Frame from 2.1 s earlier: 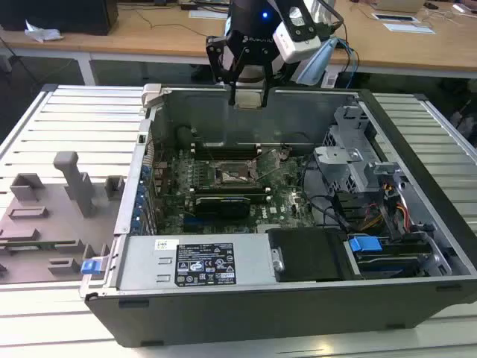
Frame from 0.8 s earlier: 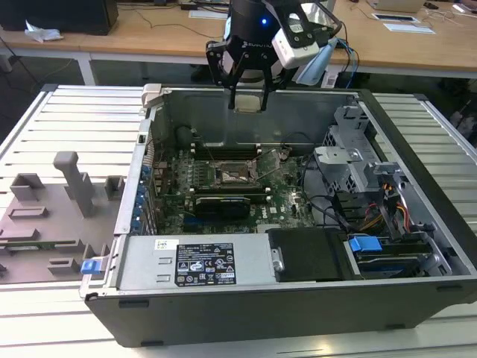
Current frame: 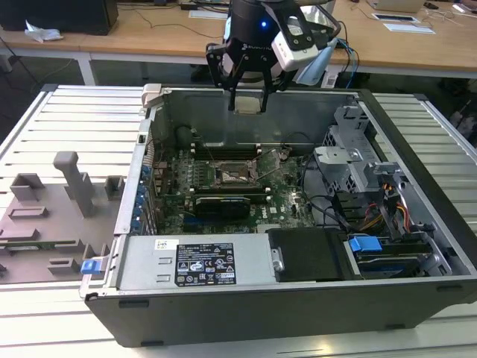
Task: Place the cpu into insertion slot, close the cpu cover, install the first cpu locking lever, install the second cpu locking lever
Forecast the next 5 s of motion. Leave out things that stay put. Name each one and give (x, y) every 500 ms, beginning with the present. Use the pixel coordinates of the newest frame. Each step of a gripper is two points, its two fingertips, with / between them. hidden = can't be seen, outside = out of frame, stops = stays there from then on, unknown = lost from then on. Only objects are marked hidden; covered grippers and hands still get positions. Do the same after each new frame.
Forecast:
silver cpu chip: (247, 105) (247, 106) (247, 107) (247, 109) (247, 110) (247, 112) (246, 113) (246, 115) (246, 118) (245, 123) (244, 128)
gripper: (260, 112)/(234, 111) (259, 113)/(234, 112) (259, 114)/(234, 113) (259, 116)/(233, 115) (259, 117)/(233, 116) (259, 118)/(233, 117) (259, 120)/(233, 119) (258, 121)/(233, 120) (258, 124)/(233, 123) (257, 129)/(233, 128) (256, 133)/(232, 132)

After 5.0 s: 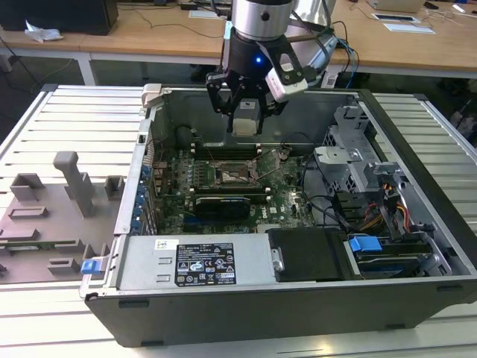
silver cpu chip: (244, 128) (244, 133) (243, 138) (242, 143) (242, 147) stops
gripper: (256, 133)/(232, 132) (256, 137)/(232, 136) (255, 143)/(231, 142) (254, 148)/(231, 147) (253, 151)/(230, 150) (253, 151)/(230, 150) (253, 152)/(231, 150) (254, 153)/(231, 149) stops

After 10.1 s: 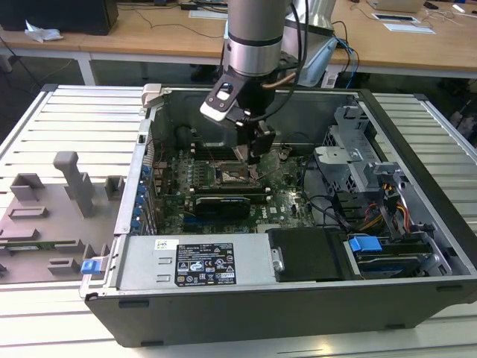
silver cpu chip: (245, 153) (246, 153) (246, 154) (246, 155) (247, 156) (247, 156) (246, 157) (246, 160) (245, 163) (243, 163) (241, 163)
gripper: (252, 164)/(243, 149) (252, 164)/(244, 149) (251, 165)/(245, 149) (251, 167)/(246, 151) (249, 167)/(247, 152) (249, 168)/(247, 152) (249, 168)/(246, 153) (248, 171)/(245, 155) (247, 174)/(244, 158) (245, 175)/(243, 160) (243, 172)/(241, 158)

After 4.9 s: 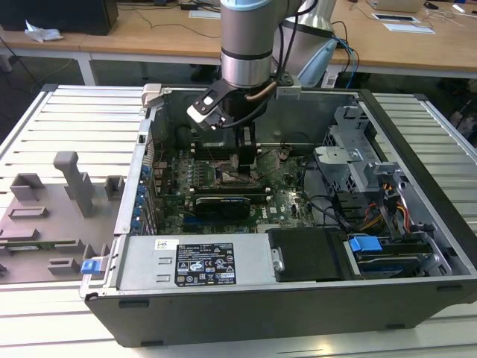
silver cpu chip: (241, 163) (238, 165) (236, 167) (235, 169) stops
gripper: (243, 173)/(241, 158) (239, 174)/(238, 159) (237, 176)/(235, 161) (236, 178)/(234, 163) (236, 180)/(234, 165) (235, 181)/(233, 166) (235, 182)/(233, 167) (235, 182)/(233, 167) (235, 183)/(233, 165) (235, 179)/(233, 162) (235, 170)/(234, 158)

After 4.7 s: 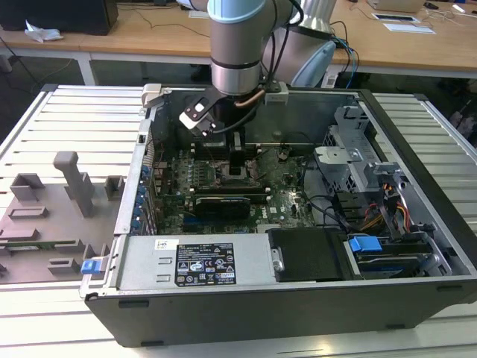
gripper: (235, 176)/(233, 159) (235, 167)/(234, 158) (236, 152)/(236, 152) (236, 143)/(236, 143) (237, 140)/(237, 140) (237, 140)/(237, 140) (237, 140)/(237, 140) (242, 140)/(242, 140) (247, 140)/(247, 140) (255, 140)/(255, 140) (261, 140)/(261, 140)

